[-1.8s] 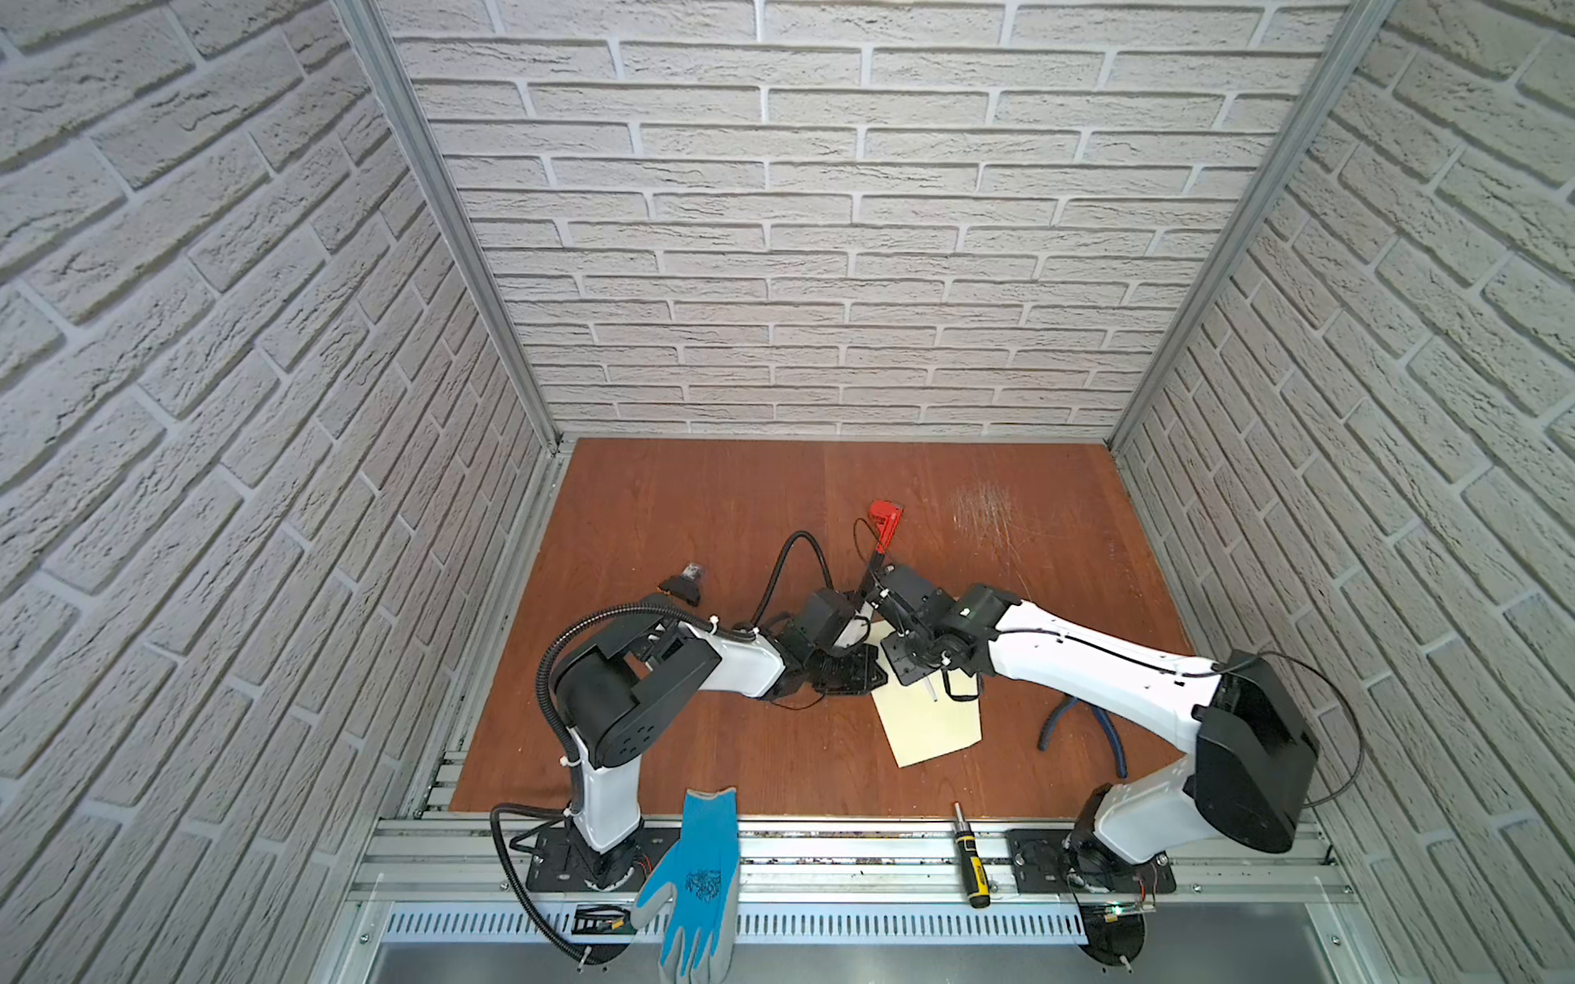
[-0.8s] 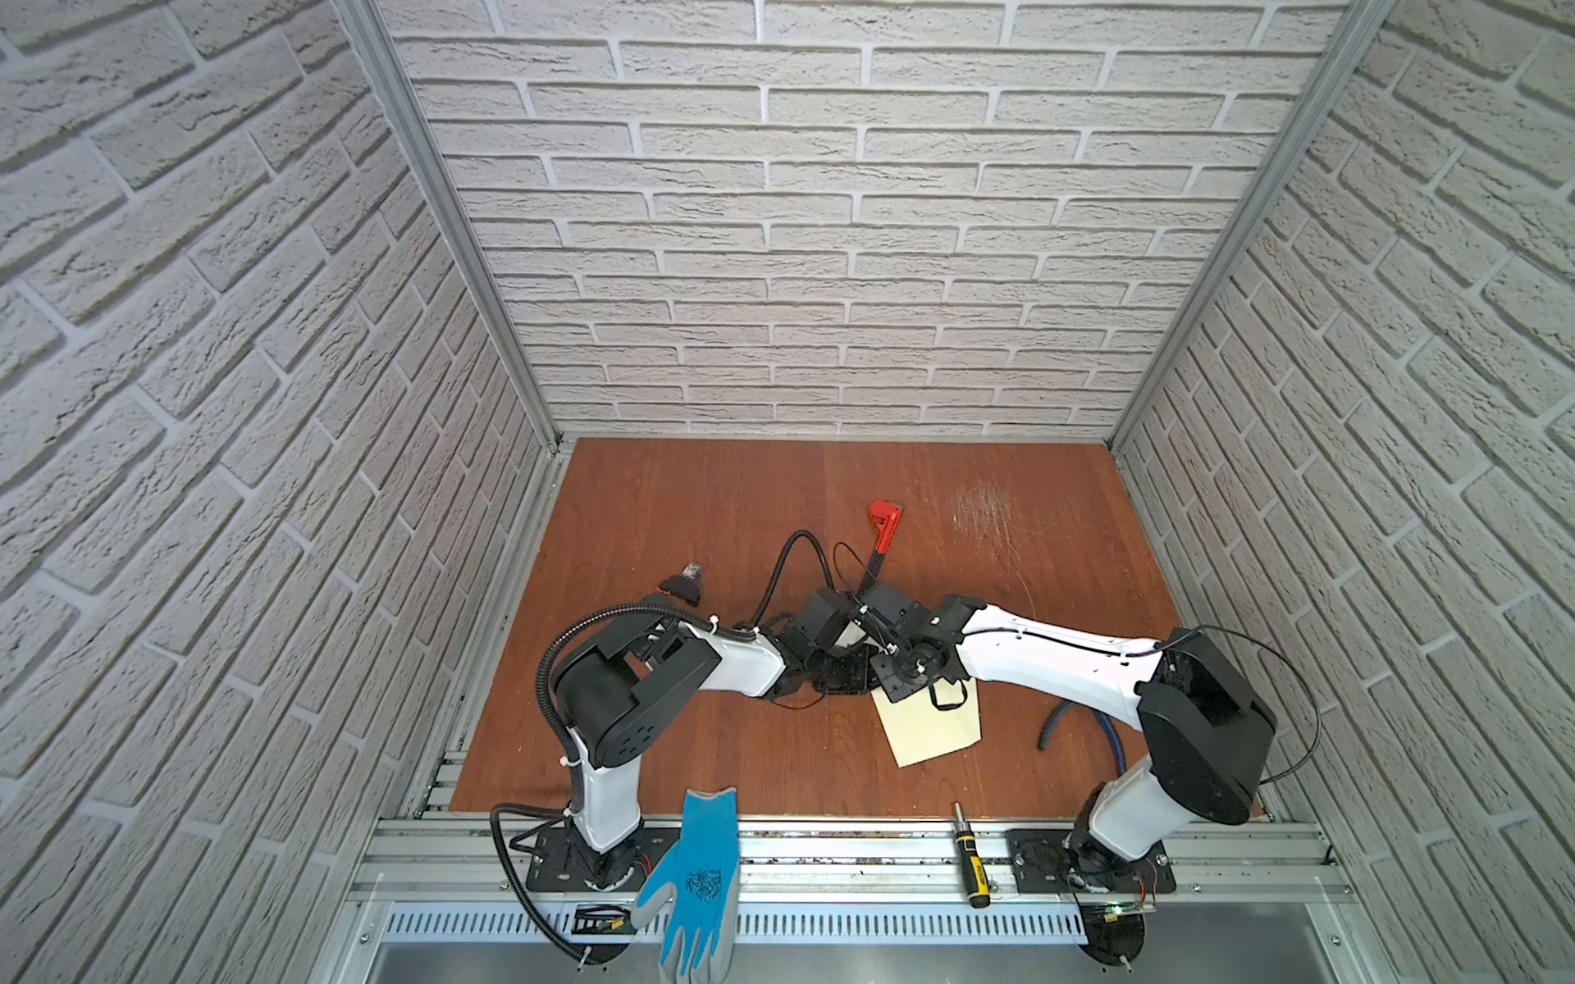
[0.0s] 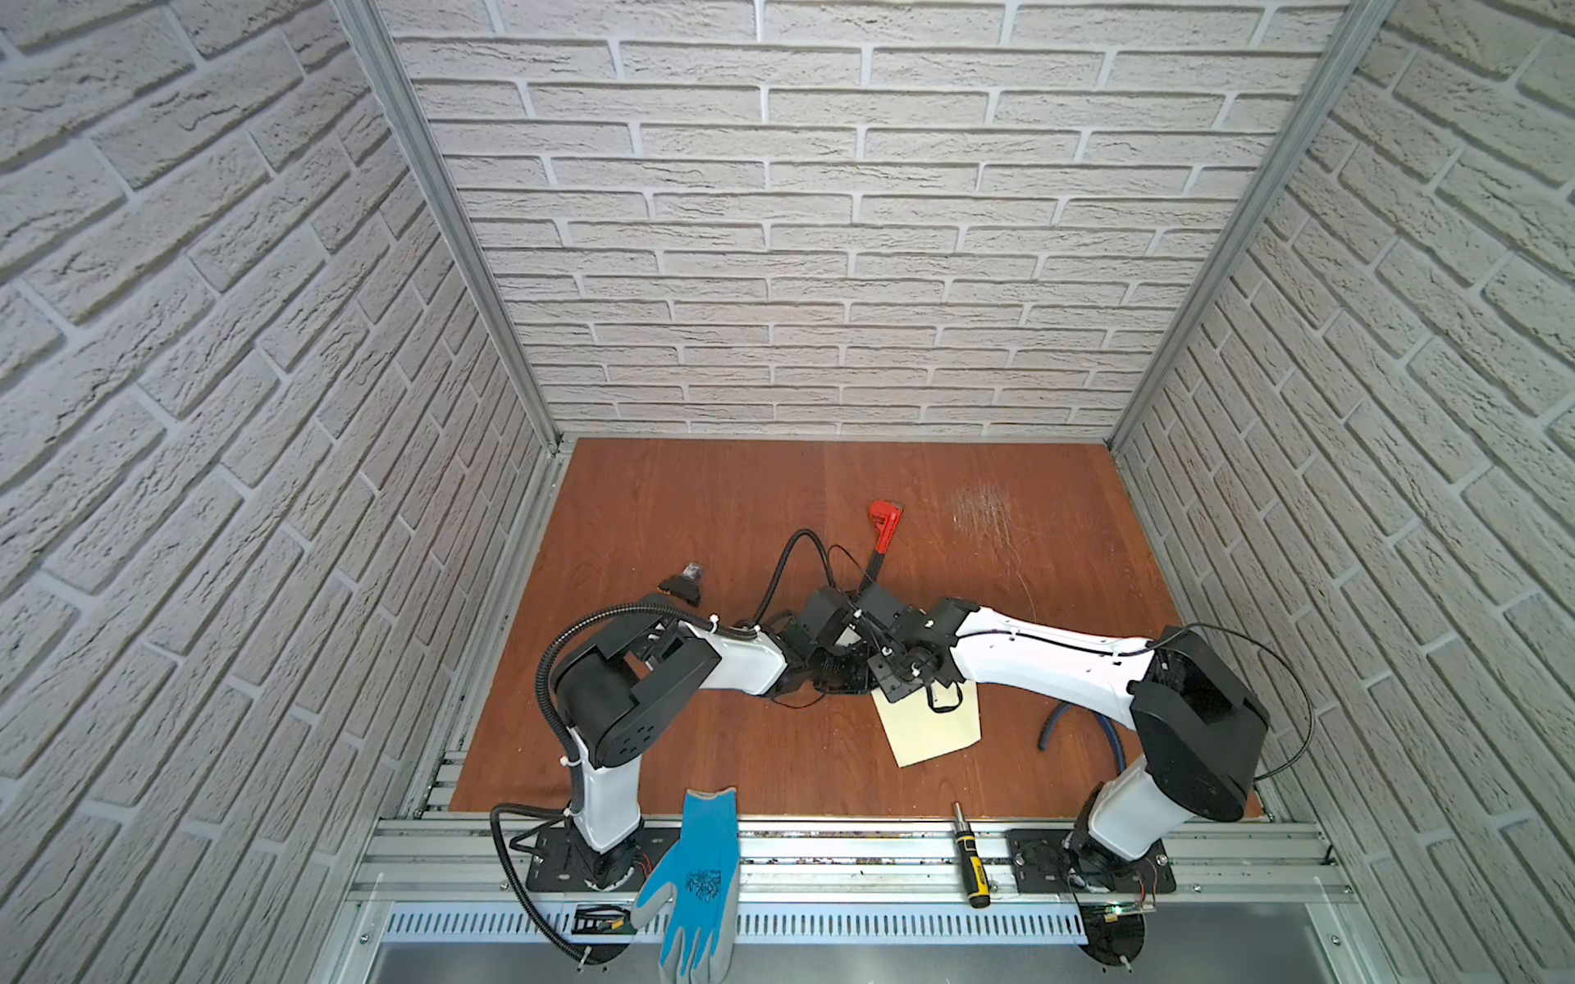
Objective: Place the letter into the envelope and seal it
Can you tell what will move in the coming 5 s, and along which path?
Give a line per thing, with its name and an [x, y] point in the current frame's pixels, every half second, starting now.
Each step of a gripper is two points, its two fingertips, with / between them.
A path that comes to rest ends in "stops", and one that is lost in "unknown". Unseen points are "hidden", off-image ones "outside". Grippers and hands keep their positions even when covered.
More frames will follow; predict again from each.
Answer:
right gripper: [874, 667]/[886, 684] [874, 667]/[886, 684] [891, 665]/[904, 684] [904, 661]/[918, 682] [900, 659]/[915, 681] [881, 664]/[895, 683] [868, 662]/[883, 682] [862, 663]/[877, 683] [858, 661]/[872, 680] stops

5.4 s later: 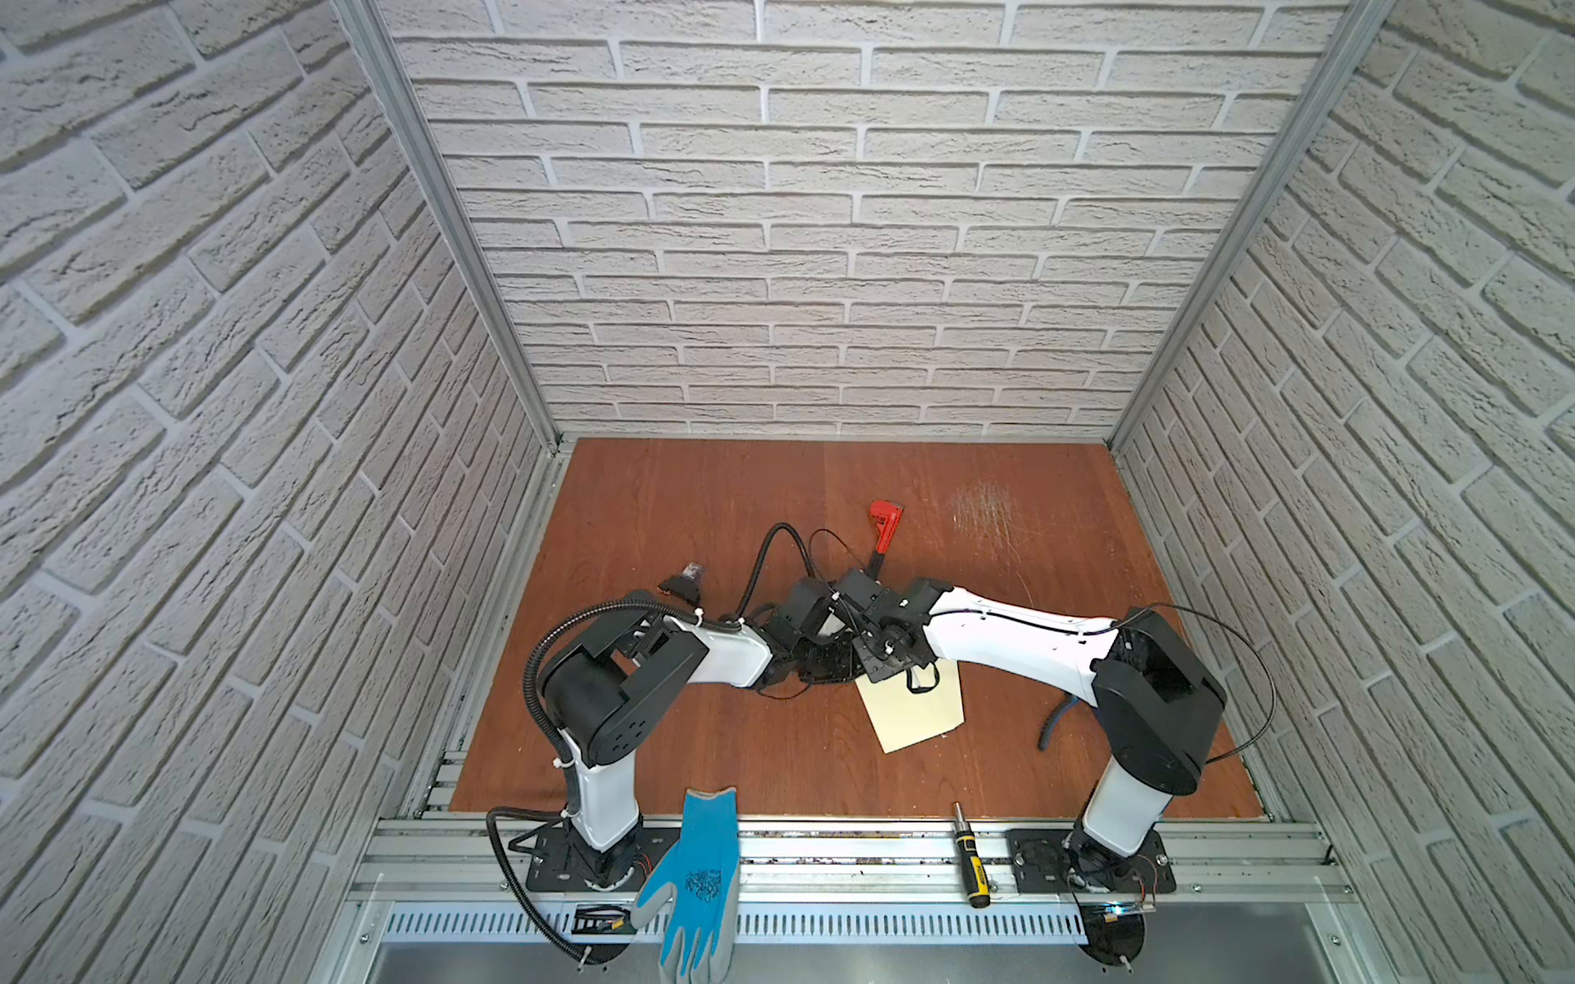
white glue stick: hidden hidden hidden hidden hidden hidden hidden [933, 603] [903, 587] [880, 559] [869, 561]
left gripper: [866, 664]/[866, 672] [873, 668]/[873, 675] [876, 669]/[876, 676] [875, 669]/[875, 676] [875, 669]/[875, 676] [876, 669]/[876, 676] [875, 666]/[875, 674] [877, 608]/[874, 619] [869, 571]/[868, 591] [866, 548]/[874, 578] [864, 549]/[869, 581]
right gripper: [859, 647]/[874, 667] [868, 643]/[882, 665] [867, 645]/[881, 667] [862, 647]/[877, 668] [866, 649]/[881, 669] [882, 648]/[897, 669] [916, 629]/[926, 651] [922, 606]/[931, 623] [887, 585]/[893, 602] [877, 555]/[878, 580] [867, 553]/[866, 579]

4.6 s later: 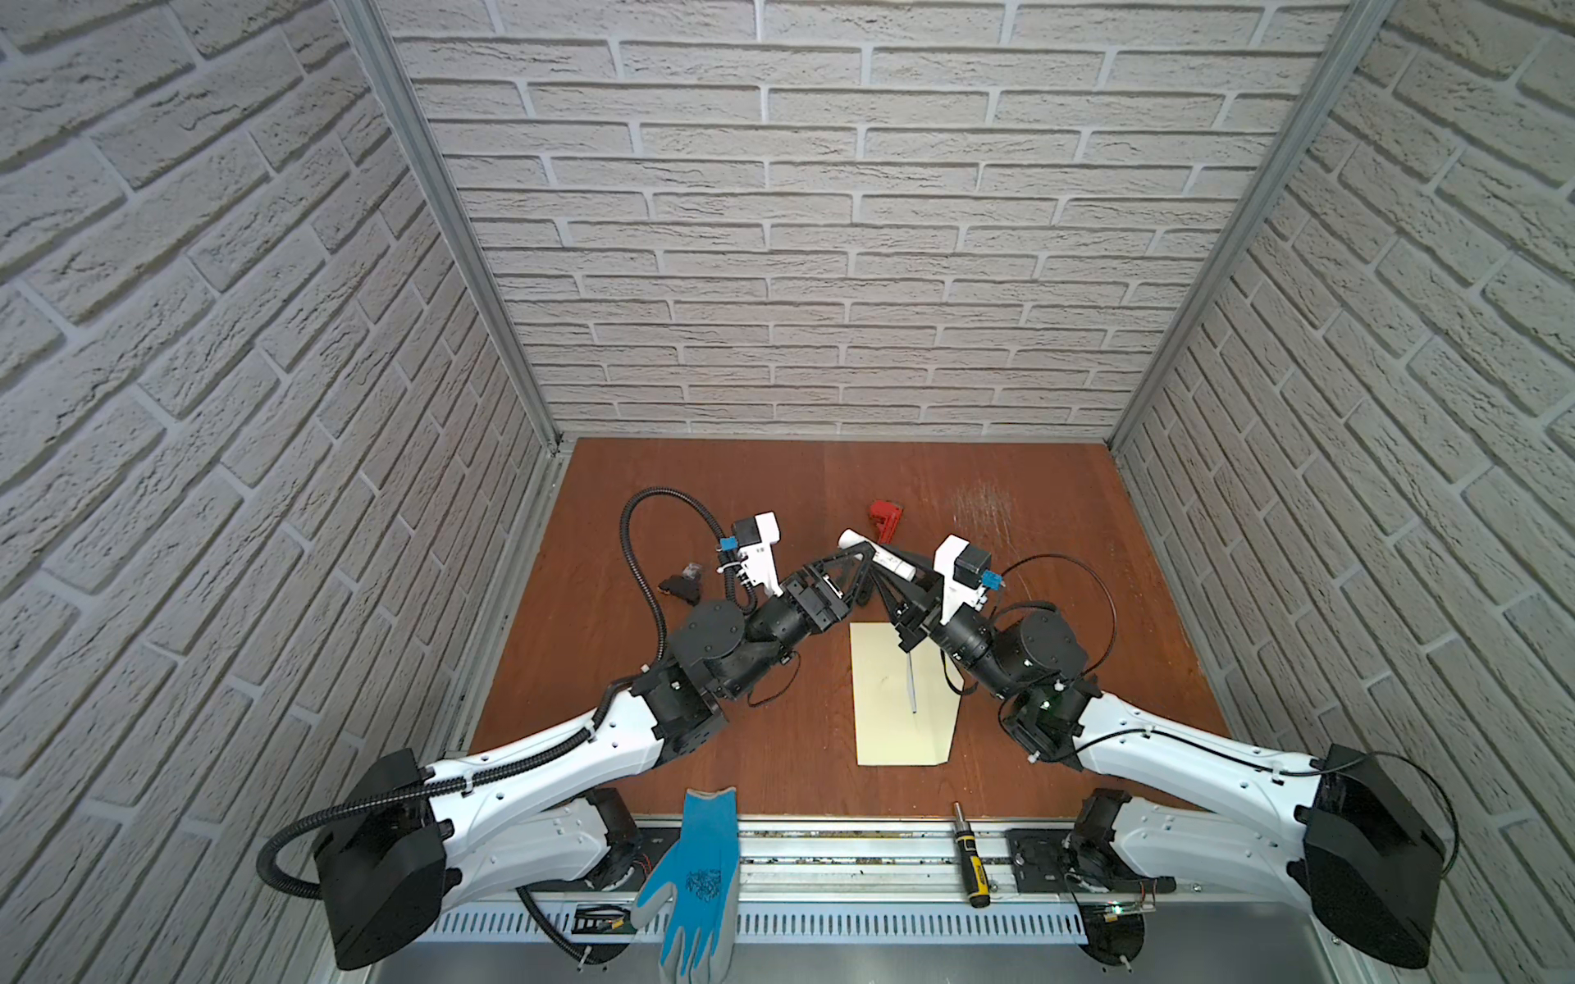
white glue stick: [876, 553] [868, 563] [859, 573] [837, 587] [840, 648] [846, 664] [850, 676] [855, 681] stops
left gripper: [866, 544]/[876, 576] [864, 550]/[868, 582] [861, 556]/[859, 588] [852, 570]/[845, 596] [856, 628]/[851, 643] [865, 646]/[858, 657] [869, 658]/[862, 668] [872, 662]/[864, 672] stops
right gripper: [876, 549]/[876, 576] [865, 555]/[864, 579] [854, 561]/[851, 583] [950, 576]/[902, 617] [974, 631]/[967, 651] [984, 647]/[979, 668] [977, 656]/[973, 679] [955, 663]/[950, 679] [928, 668]/[923, 681] [913, 673]/[908, 683] [903, 668]/[902, 678]

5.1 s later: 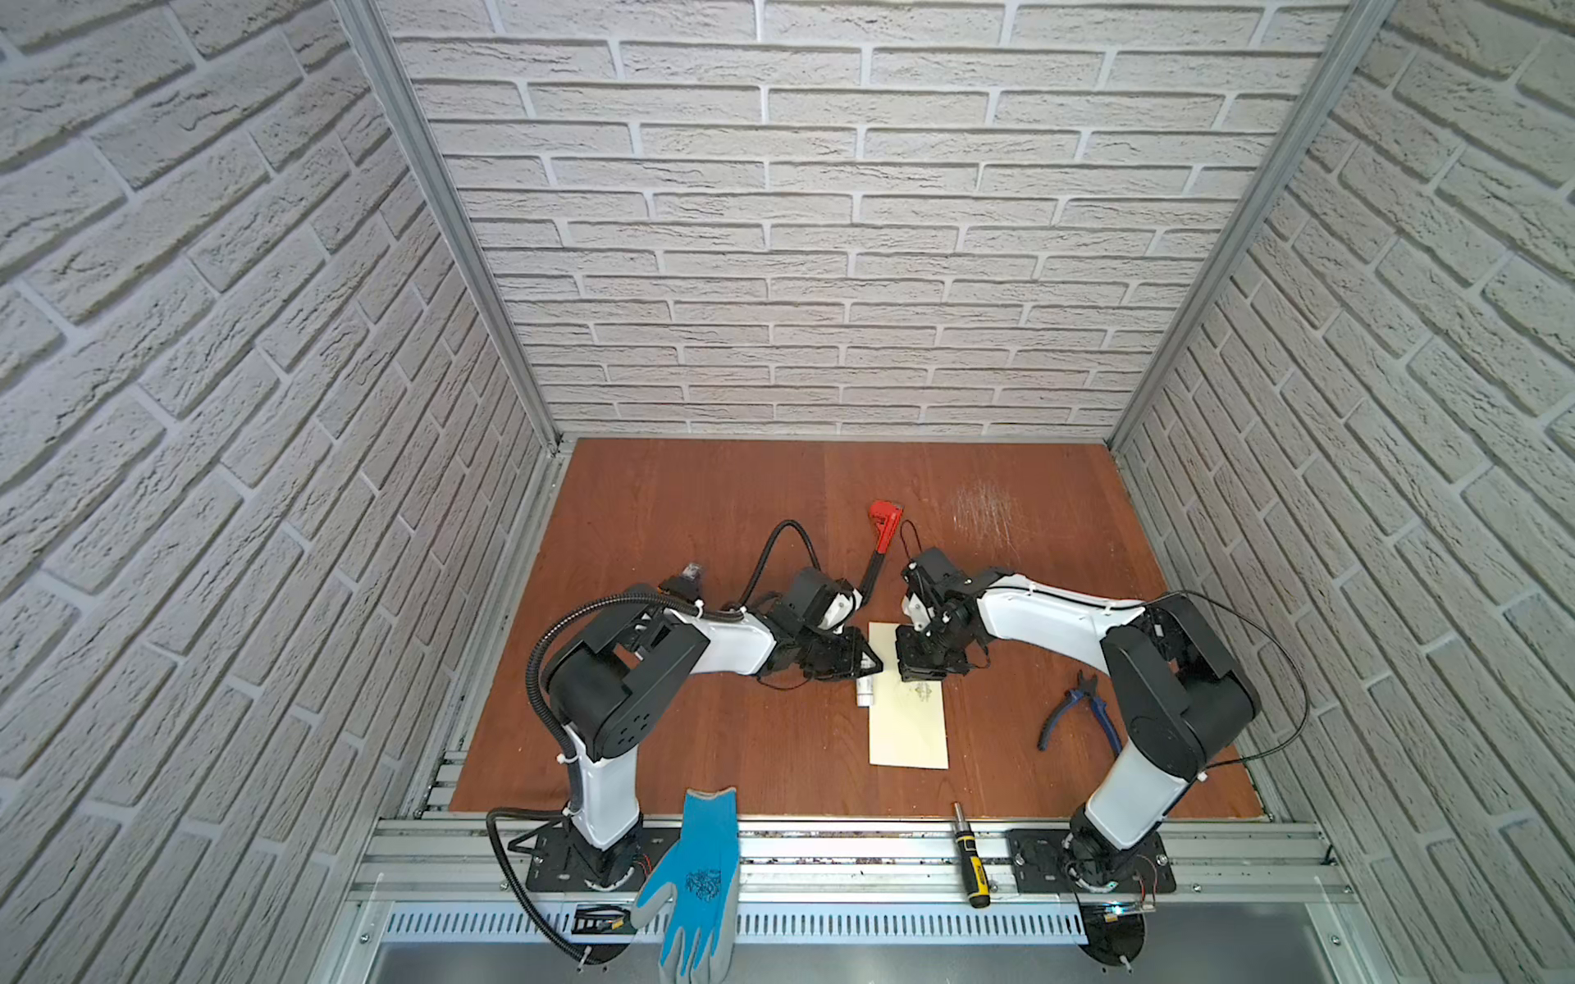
right gripper: [901, 667]/[901, 676] [894, 661]/[893, 671] [895, 635]/[892, 646] [930, 646]/[929, 659] [927, 665]/[929, 679] [908, 670]/[911, 682] stops

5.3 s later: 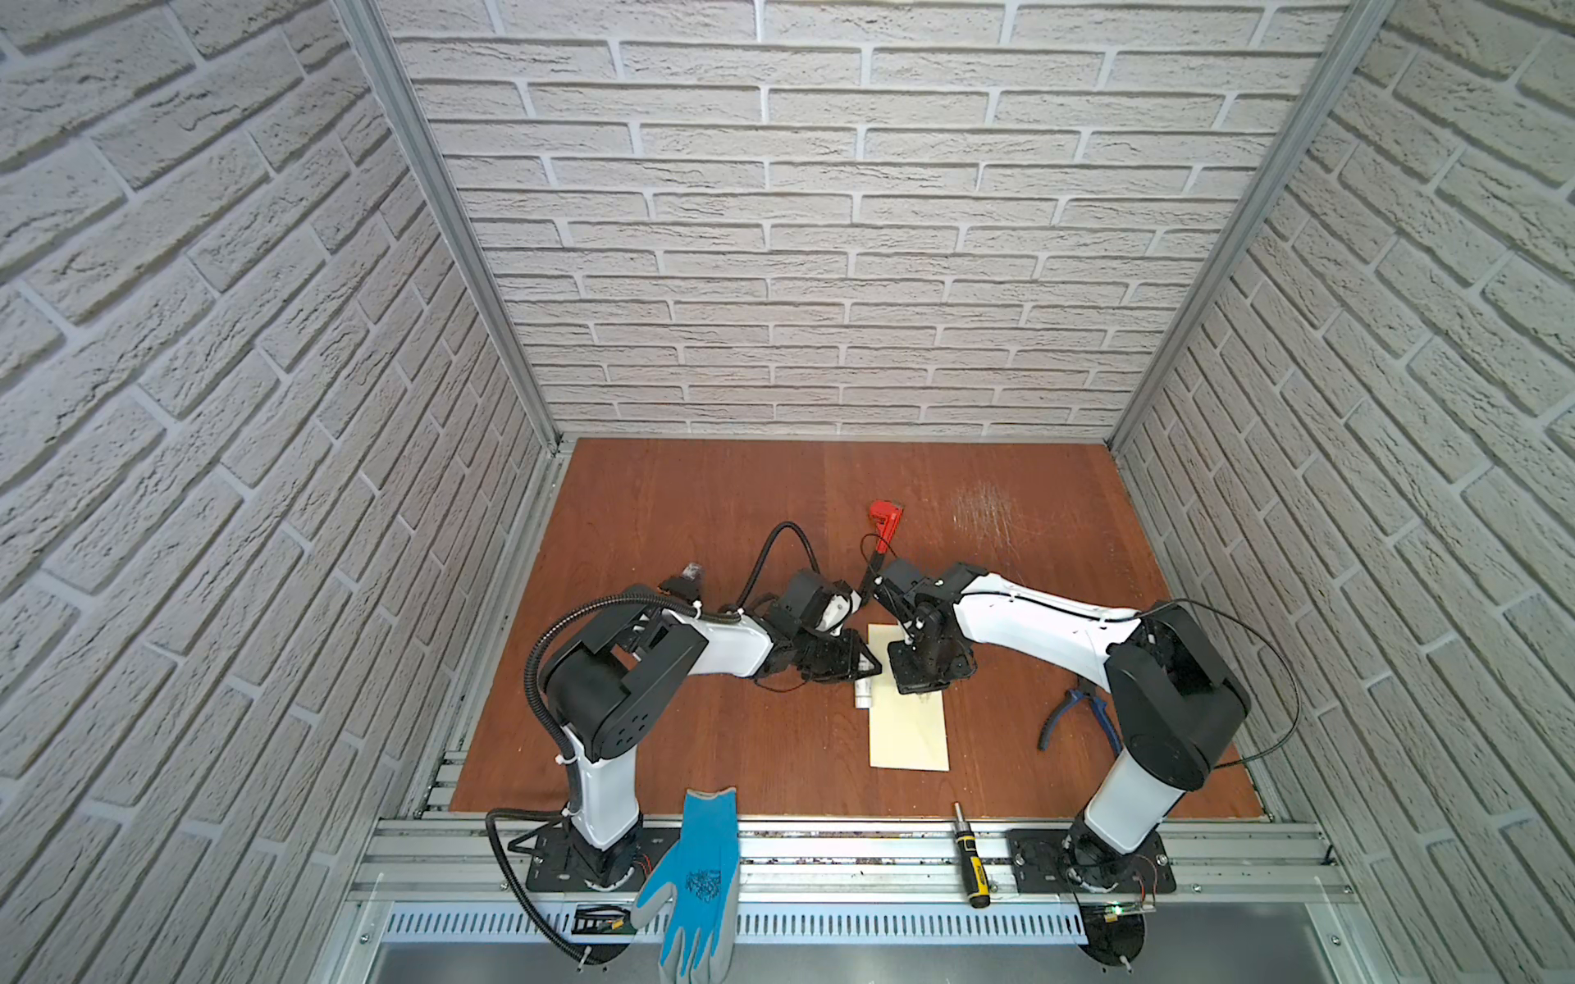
white glue stick: [864, 684] [862, 684] [861, 684] [861, 684] [861, 684] [861, 684] [861, 685] [861, 686] [861, 686] [861, 665] [847, 628]
left gripper: [881, 667]/[874, 674] [881, 667]/[874, 674] [881, 667]/[874, 674] [881, 667]/[874, 674] [881, 667]/[874, 674] [881, 667]/[874, 674] [880, 668]/[872, 676] [879, 669]/[871, 676] [879, 669]/[871, 676] [880, 648]/[873, 657] [871, 611]/[862, 623]
right gripper: [896, 679]/[901, 691] [891, 682]/[896, 694] [888, 684]/[893, 696] [887, 684]/[892, 696] [884, 675]/[889, 687] [886, 669]/[891, 681] [887, 672]/[892, 684] [886, 674]/[891, 686] [884, 672]/[889, 684] [921, 644]/[920, 659] [940, 642]/[922, 659]

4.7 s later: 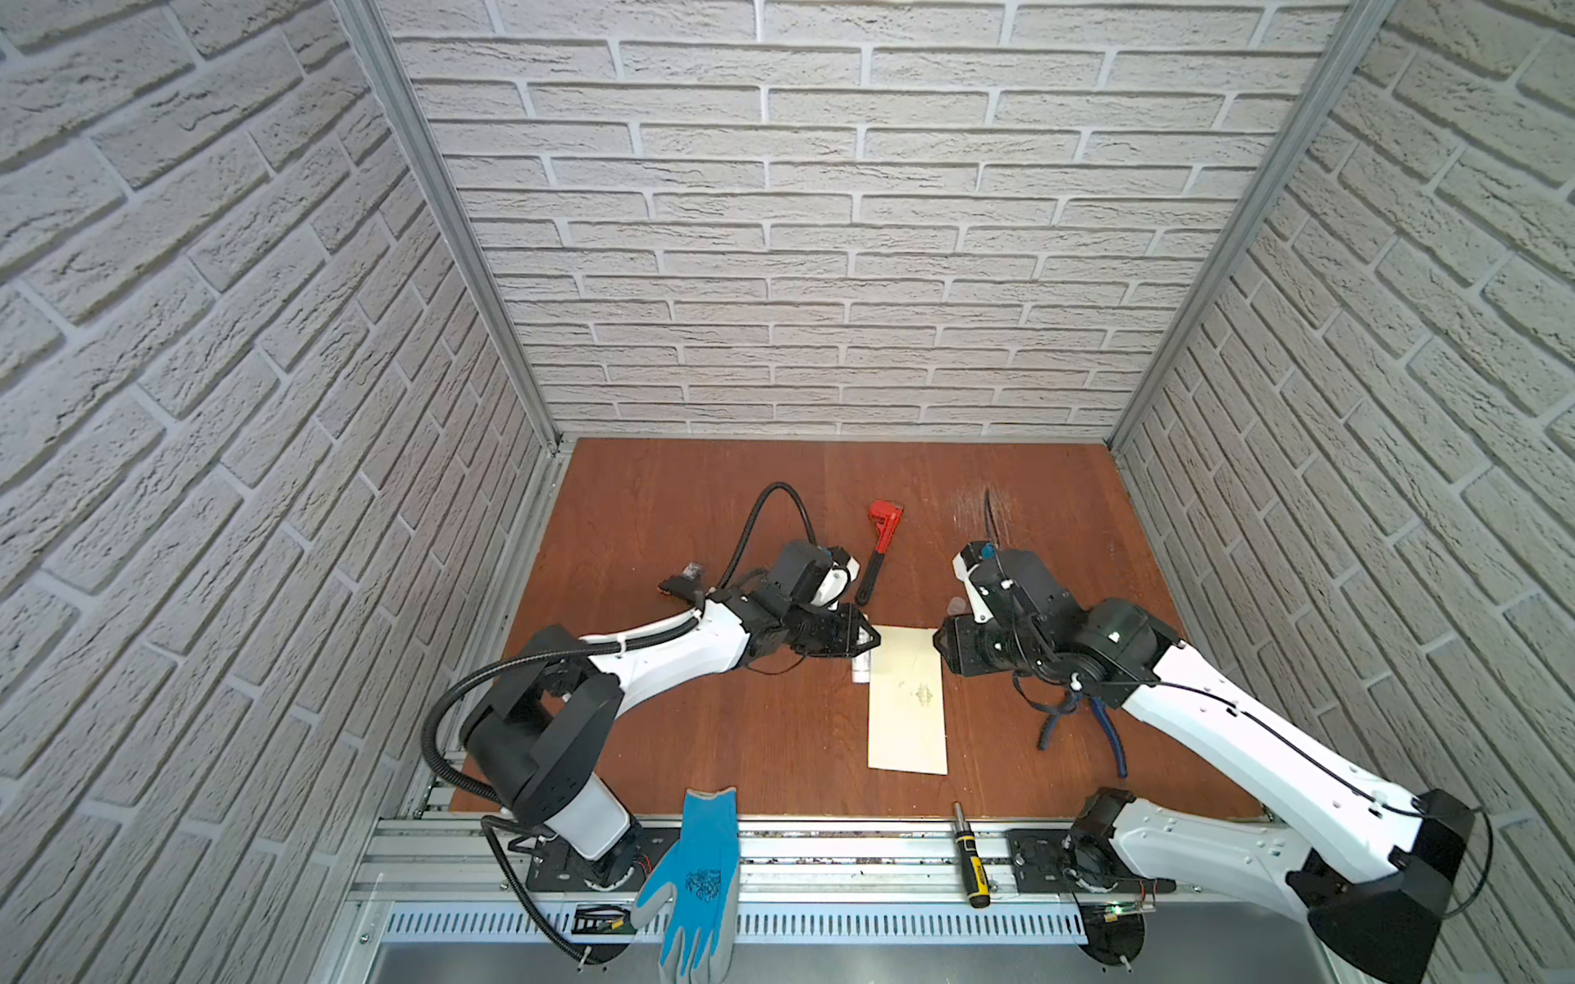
white glue stick: [861, 654] [837, 610] [856, 625] [874, 635] [879, 635] [879, 635] [883, 630] [876, 615] [856, 593] [832, 591] [856, 592]
left gripper: [881, 637]/[874, 647] [864, 593]/[854, 608] [881, 615]/[871, 627] [901, 627]/[891, 640] [903, 627]/[893, 640] [906, 627]/[896, 640] [908, 622]/[898, 635] [896, 603]/[886, 617] [879, 581]/[869, 595] [858, 579]/[848, 593] [885, 576]/[876, 591]
right gripper: [940, 630]/[935, 647] [940, 649]/[913, 667] [891, 640]/[869, 684] [891, 649]/[864, 684] [893, 647]/[869, 676] [893, 652]/[871, 672] [896, 647]/[874, 667] [886, 630]/[869, 642] [851, 617]/[832, 635] [899, 613]/[863, 649] [892, 620]/[855, 666]

